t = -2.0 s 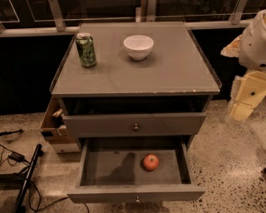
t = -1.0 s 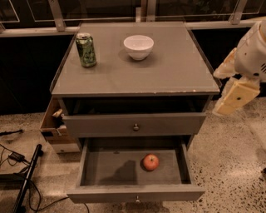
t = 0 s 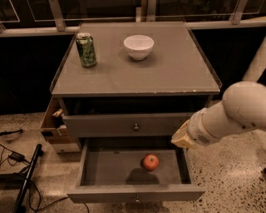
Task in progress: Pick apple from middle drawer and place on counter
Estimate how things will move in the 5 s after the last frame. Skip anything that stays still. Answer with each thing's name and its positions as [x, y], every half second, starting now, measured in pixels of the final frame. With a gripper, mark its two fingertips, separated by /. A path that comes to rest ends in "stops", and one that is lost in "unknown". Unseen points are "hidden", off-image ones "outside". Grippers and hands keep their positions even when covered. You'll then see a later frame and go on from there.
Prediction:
robot gripper: [172, 142]/[172, 138] [172, 142]/[173, 138] [175, 156]/[176, 153] [176, 169]/[177, 166] [175, 173]/[175, 170] [174, 170]/[175, 168] [171, 166]/[172, 163] [166, 166]/[167, 164] [161, 167]/[162, 164] [155, 175]/[164, 155] [151, 175]/[160, 154]

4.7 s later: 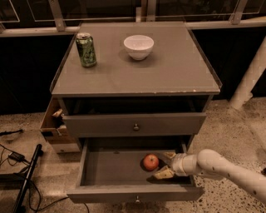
red apple: [151, 162] [151, 162] [150, 163] [150, 164] [149, 164] [149, 164] [148, 164] [148, 164] [149, 158] [150, 154] [151, 146]
robot gripper: [153, 176]/[163, 154] [150, 174]/[159, 154] [147, 173]/[156, 154] [145, 172]/[153, 155] [143, 172]/[150, 155] [143, 172]/[150, 155] [143, 172]/[149, 155] [143, 172]/[148, 154] [144, 167]/[148, 148] [145, 163]/[148, 143] [146, 157]/[149, 135]

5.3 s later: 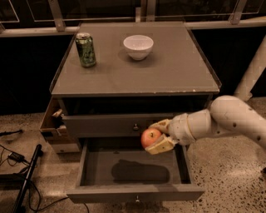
red apple: [152, 139] [156, 118] [155, 108] [153, 93] [149, 74] [147, 64] [149, 61] [149, 63] [150, 67] stops
robot gripper: [146, 150]/[149, 126] [149, 130]/[153, 105] [147, 119]/[153, 95] [145, 103]/[151, 80] [141, 83]/[148, 62] [139, 72]/[148, 52] [141, 66]/[150, 49] [141, 69]/[151, 53] [143, 71]/[152, 57] stops

